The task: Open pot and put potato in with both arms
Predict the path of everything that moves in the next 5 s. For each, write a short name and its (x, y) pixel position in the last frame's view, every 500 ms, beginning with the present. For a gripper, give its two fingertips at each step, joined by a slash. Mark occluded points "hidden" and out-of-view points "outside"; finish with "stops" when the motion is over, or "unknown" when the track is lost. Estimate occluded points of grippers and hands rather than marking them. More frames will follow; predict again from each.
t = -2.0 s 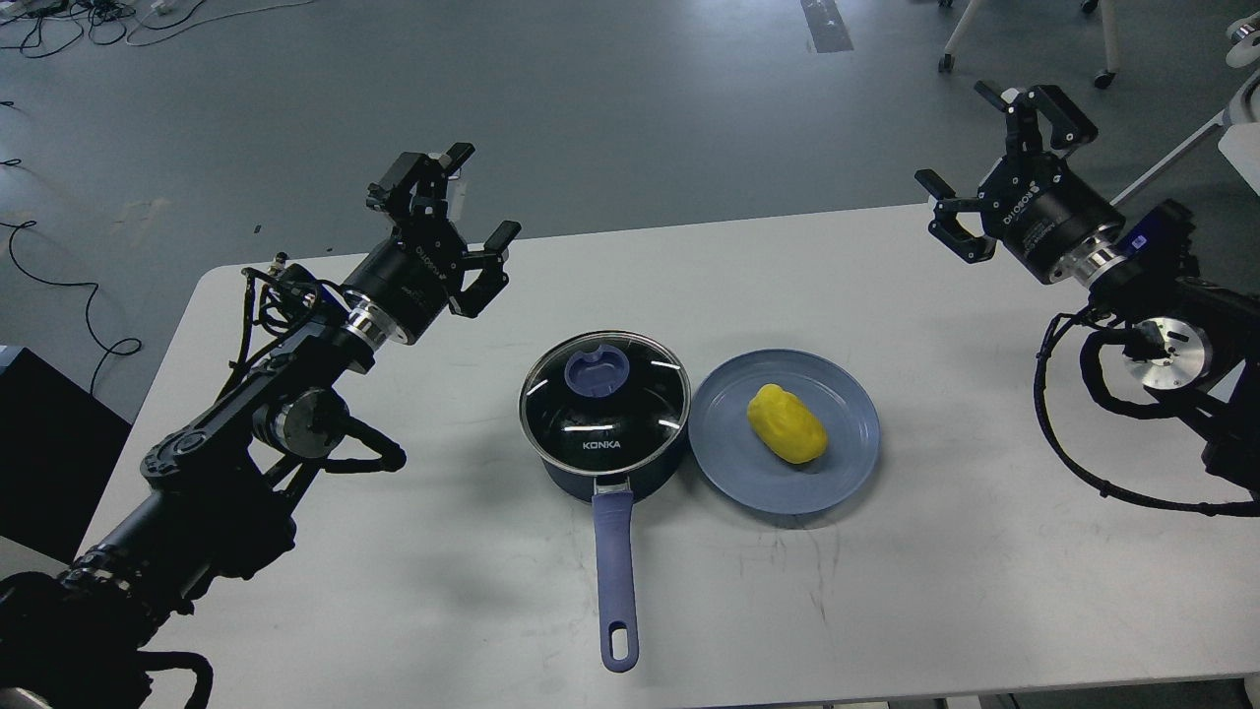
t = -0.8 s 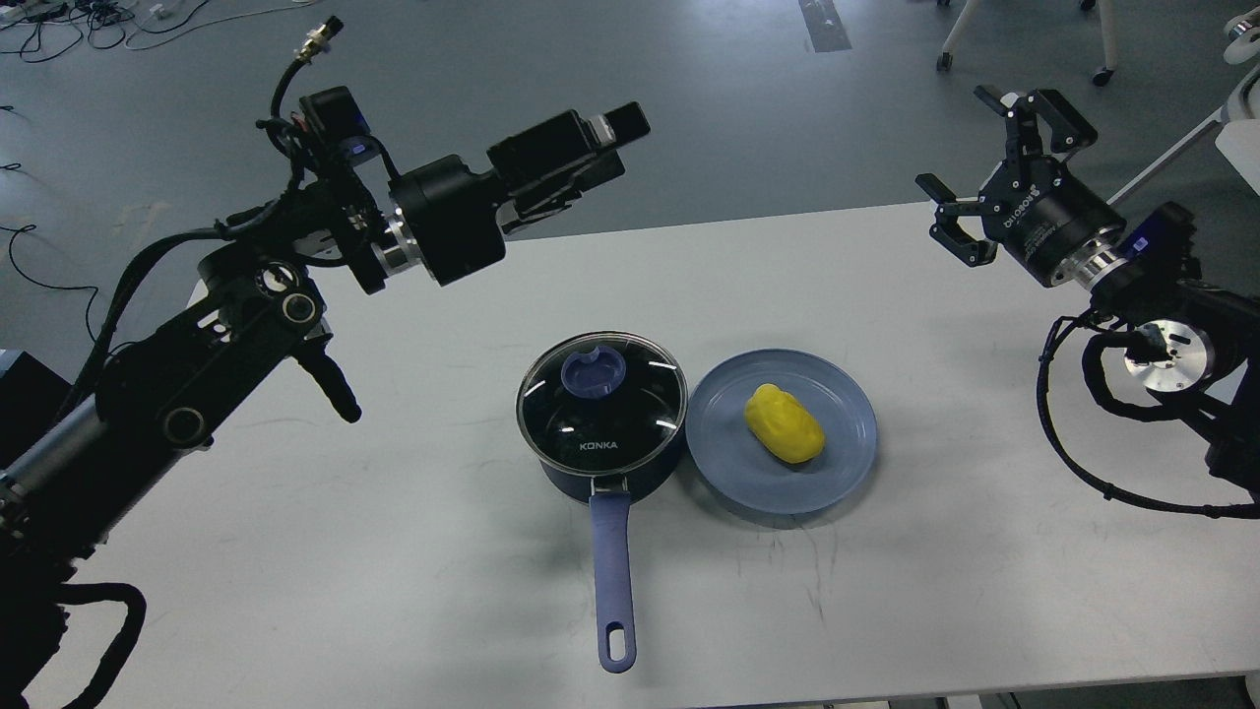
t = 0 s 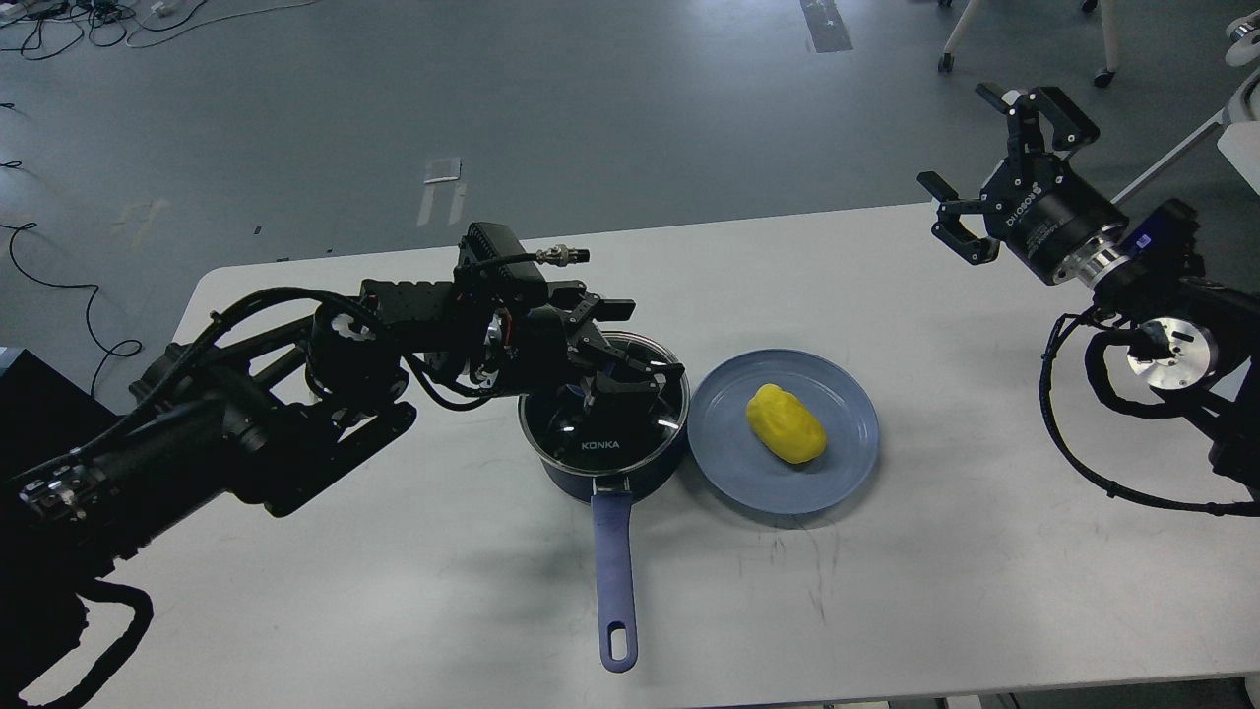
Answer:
glass lid with blue knob: (604, 402) (604, 402) (606, 399) (594, 395) (489, 411) (390, 427) (388, 453) stops
robot's left gripper: (685, 372)/(640, 314) (644, 393)/(599, 340) (633, 381)/(605, 348) (639, 358)/(619, 333) (455, 317)/(431, 294) (419, 403)/(394, 383) (411, 426)/(383, 408) (416, 442)/(362, 409) (418, 302)/(364, 295) (413, 85)/(401, 140) (456, 80)/(443, 135)
robot's right gripper: (988, 85)/(930, 167) (990, 88)/(932, 169) (989, 91)/(932, 172) (991, 90)/(934, 172) (993, 88)/(935, 170) (991, 91)/(933, 172) (993, 95)/(936, 176) (991, 98)/(935, 178) (998, 39)/(948, 128) (763, 129)/(810, 159) (781, 368)/(828, 324)

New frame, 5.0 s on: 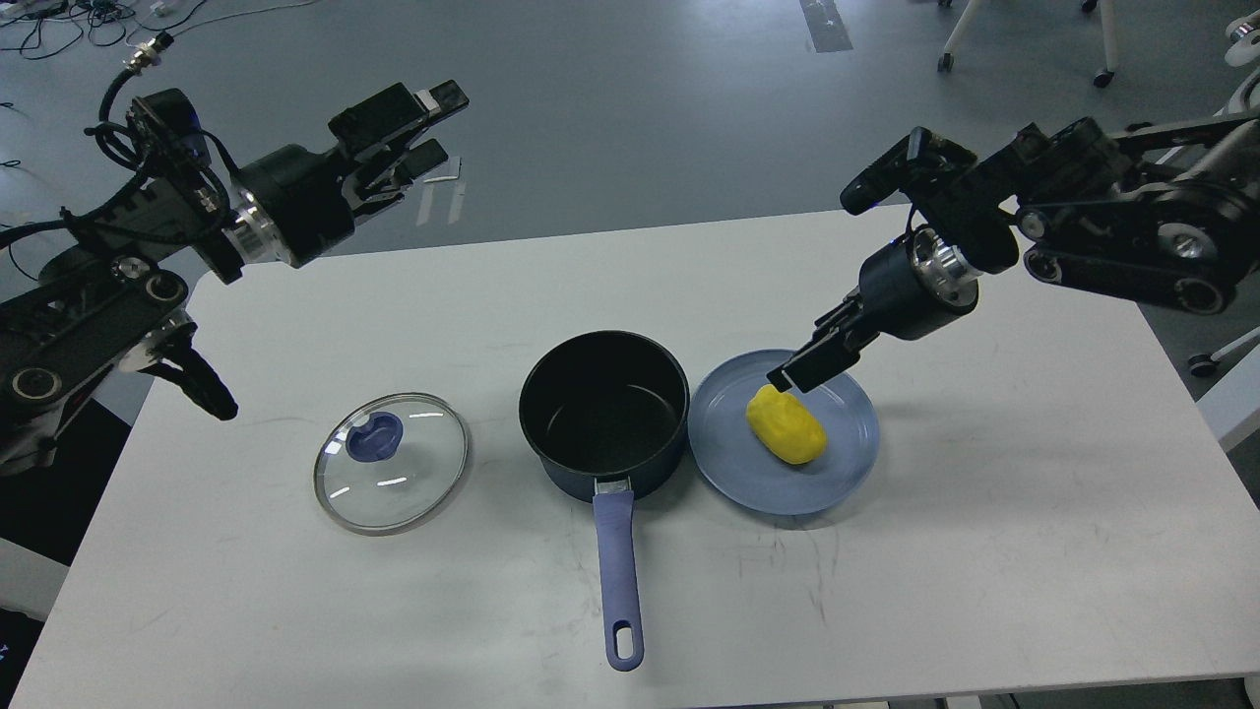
yellow potato: (785, 423) (785, 423) (785, 424) (786, 424) (791, 404) (723, 394) (638, 397) (607, 386) (597, 406) (573, 434) (583, 430)
robot's left gripper: (457, 79)/(444, 135) (468, 74)/(455, 130) (469, 75)/(456, 131) (468, 74)/(455, 130) (469, 73)/(457, 129) (472, 72)/(460, 129) (476, 72)/(464, 129) (475, 72)/(463, 129) (473, 71)/(462, 129) (470, 71)/(459, 128) (394, 58)/(419, 134)
robot's right gripper: (780, 372)/(826, 327) (764, 435)/(804, 384) (764, 440)/(804, 388) (758, 450)/(786, 410) (782, 411)/(785, 407) (688, 307)/(692, 301) (597, 389)/(603, 383) (585, 397)/(610, 375) (589, 403)/(637, 361) (629, 215)/(686, 200) outside/(842, 54)

